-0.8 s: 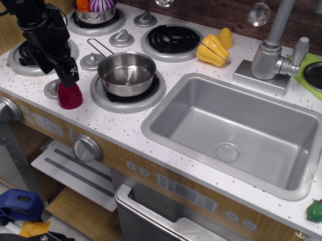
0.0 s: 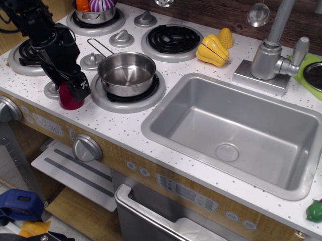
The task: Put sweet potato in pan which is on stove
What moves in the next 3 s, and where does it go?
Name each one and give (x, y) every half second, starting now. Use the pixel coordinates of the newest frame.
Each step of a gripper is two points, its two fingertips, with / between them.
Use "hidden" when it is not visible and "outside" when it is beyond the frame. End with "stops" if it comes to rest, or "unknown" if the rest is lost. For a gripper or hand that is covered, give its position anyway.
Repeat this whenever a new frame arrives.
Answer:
dark red sweet potato piece: (71, 95) (70, 96) (71, 79) (87, 51) (110, 55) (120, 62) (126, 66)
black robot gripper: (59, 86)/(82, 99) (58, 90)/(80, 103) (60, 73)/(83, 87) (77, 44)/(100, 60) (101, 47)/(124, 63) (109, 54)/(132, 69) (115, 59)/(137, 72)

